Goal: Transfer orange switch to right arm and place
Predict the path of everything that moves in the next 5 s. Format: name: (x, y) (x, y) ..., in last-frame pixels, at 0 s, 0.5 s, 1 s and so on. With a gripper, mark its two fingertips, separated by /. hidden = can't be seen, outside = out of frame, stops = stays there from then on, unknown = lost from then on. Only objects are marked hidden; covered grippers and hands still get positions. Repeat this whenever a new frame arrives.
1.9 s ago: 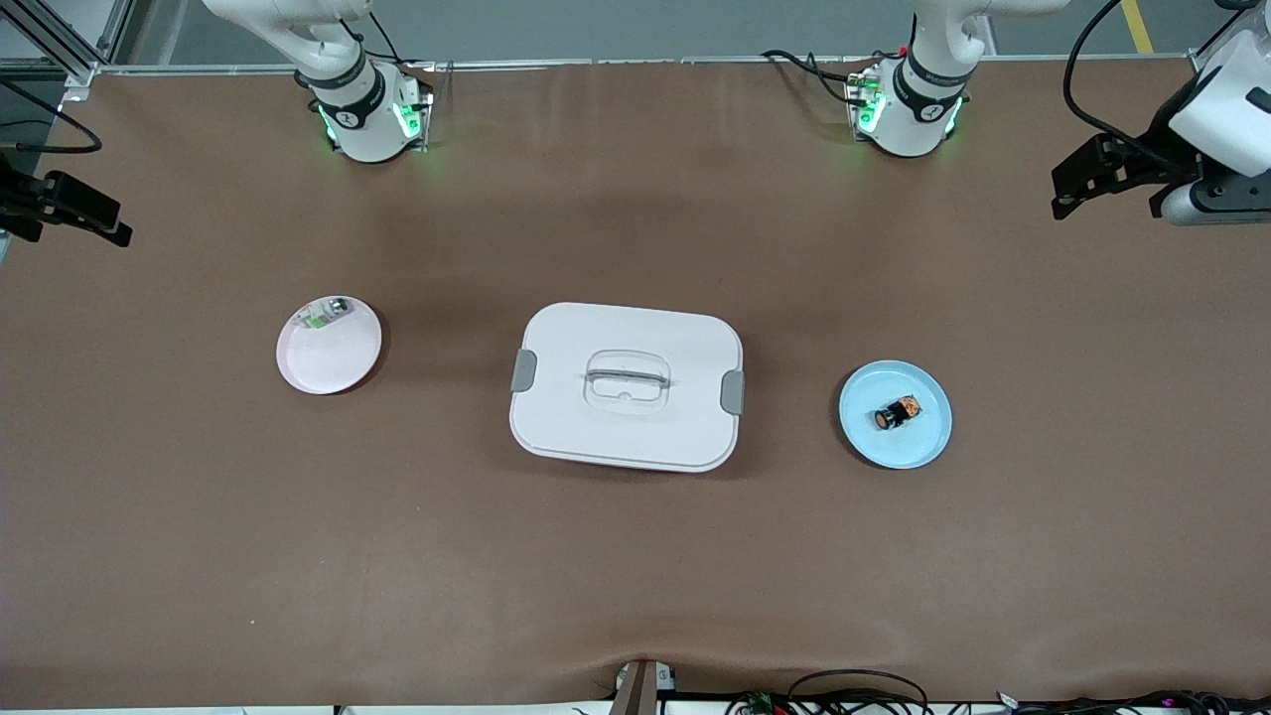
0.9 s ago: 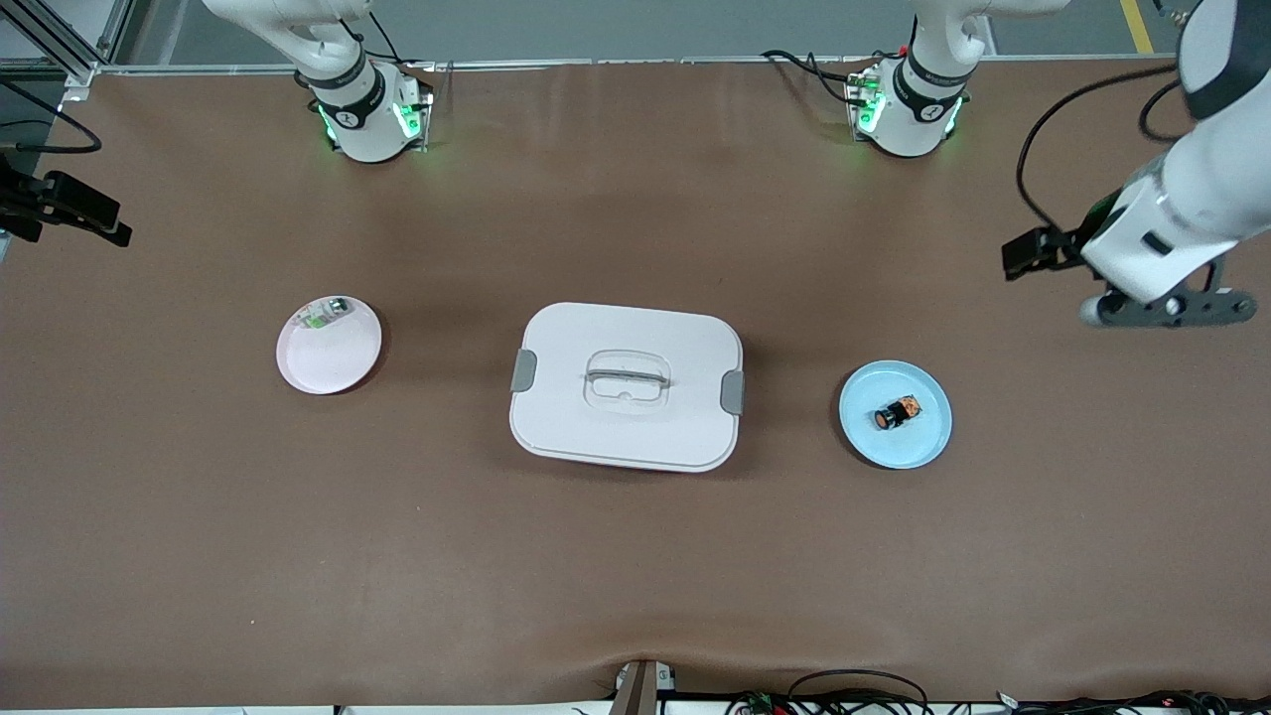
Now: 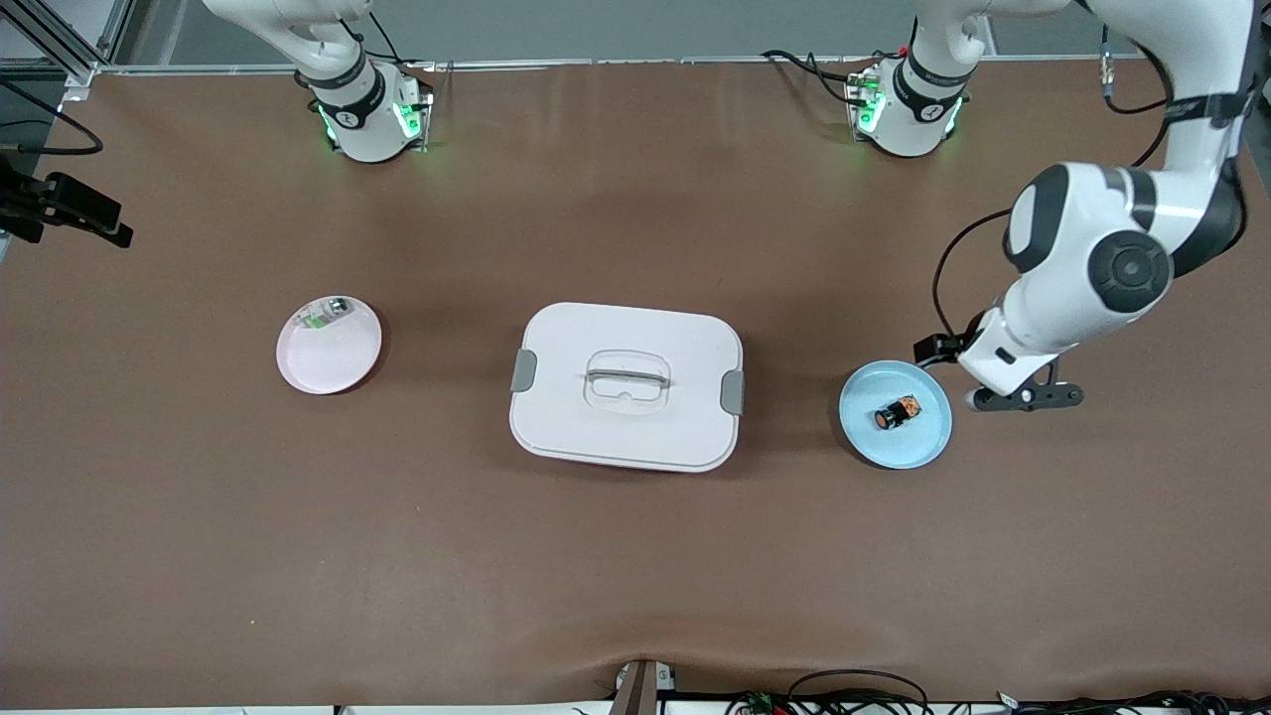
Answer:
orange and black switch: (898, 413) (898, 413) (897, 413) (894, 414) (890, 414) (886, 415) hidden hidden hidden hidden (588, 262)
robot's left gripper: (928, 361)/(989, 357) (899, 400)/(954, 389) (883, 413)/(933, 401) (876, 419)/(923, 404) (872, 421)/(914, 407) (871, 428)/(906, 414) (834, 424)/(871, 405) (810, 410)/(848, 382) (716, 375)/(746, 340) (642, 345)/(663, 302) (576, 305)/(592, 258)
robot's right gripper: (44, 235)/(127, 240) (44, 235)/(127, 240) (44, 235)/(127, 240) (44, 236)/(127, 240) (44, 236)/(127, 240) (44, 235)/(127, 240) (40, 235)/(123, 240) (69, 238)/(152, 239) (149, 226)/(231, 219) (270, 209)/(333, 200) (370, 208)/(416, 193)

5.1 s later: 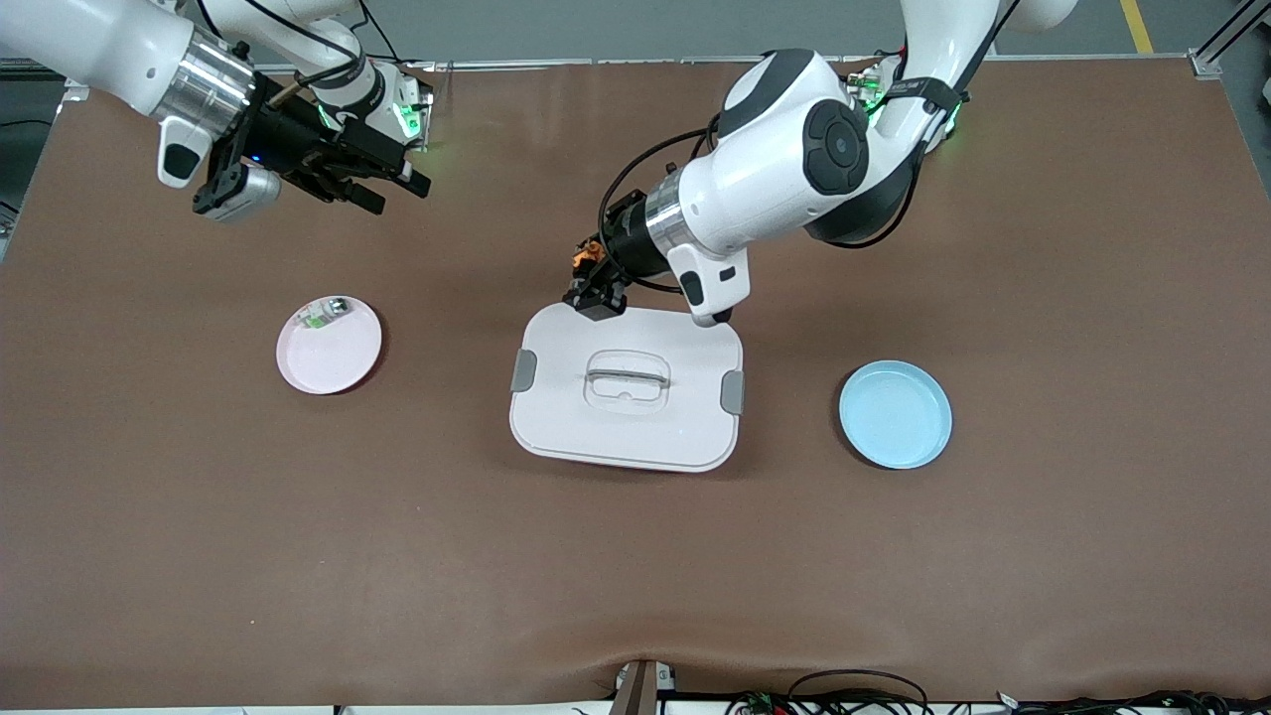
orange and black switch: (588, 262) (561, 249) (535, 235) (514, 224) (514, 224) (515, 227) (517, 237) (462, 239) (369, 238) (298, 245) (296, 279)
robot's left gripper: (569, 299)/(584, 251) (530, 284)/(542, 235) (506, 259)/(516, 209) (506, 259)/(516, 209) (506, 260)/(516, 210) (506, 260)/(515, 209) (523, 273)/(539, 208) (627, 320)/(654, 259) (775, 347)/(828, 303) (950, 338)/(1021, 310) (1042, 272)/(1128, 263)
robot's right gripper: (386, 207)/(428, 191) (465, 211)/(508, 200) (483, 243)/(529, 239) (496, 238)/(542, 232) (508, 234)/(546, 229) (525, 233)/(543, 231) (525, 234)/(543, 231) (471, 230)/(493, 224) (343, 222)/(366, 208) (268, 255)/(286, 236) (259, 296)/(272, 276)

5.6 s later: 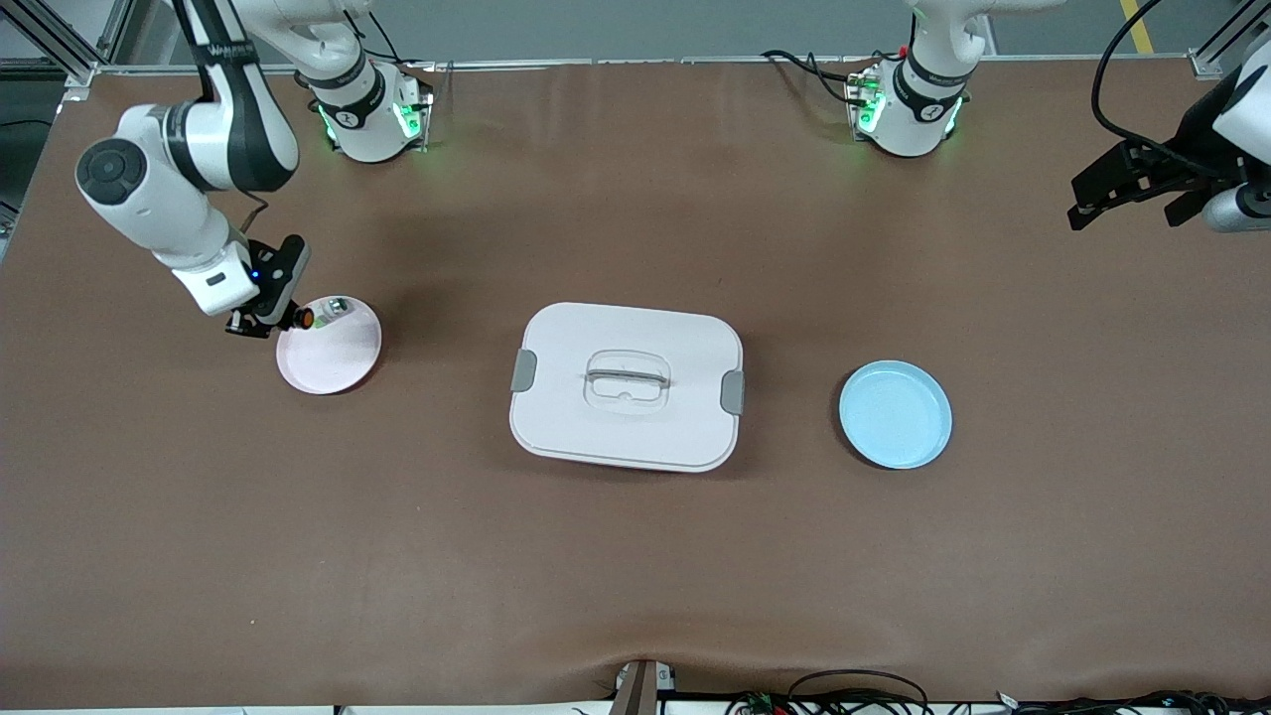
orange and black switch: (294, 318) (308, 342) (322, 356) stops
robot's left gripper: (1075, 223)/(1165, 219) (1067, 223)/(1156, 220) (1061, 222)/(1150, 219) (1061, 223)/(1152, 220) (1057, 223)/(1148, 220) (1060, 223)/(1150, 220) (1062, 222)/(1153, 219) (1064, 216)/(1156, 213) (1068, 201)/(1160, 198) (1068, 198)/(1160, 195) (1071, 187)/(1166, 183)
robot's right gripper: (282, 329)/(290, 310) (298, 354)/(306, 337) (315, 368)/(322, 351) (319, 368)/(326, 351) (322, 370)/(328, 353) (310, 380)/(325, 345) (293, 381)/(313, 335) (242, 361)/(278, 315) (196, 352)/(252, 317) (178, 336)/(242, 331) (147, 322)/(214, 324)

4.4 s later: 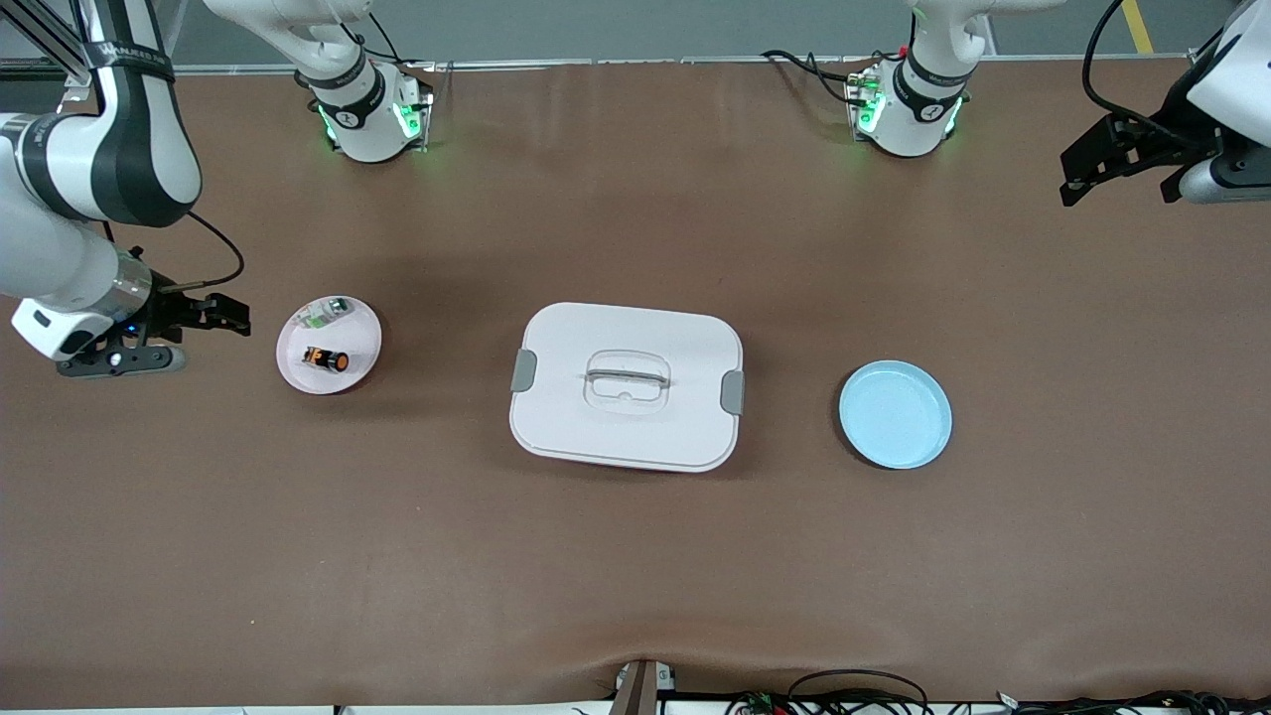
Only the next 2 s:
robot's right gripper: (181, 336)/(245, 329) (151, 324)/(218, 326) (101, 301)/(175, 304) (55, 268)/(136, 272) (44, 252)/(127, 256)

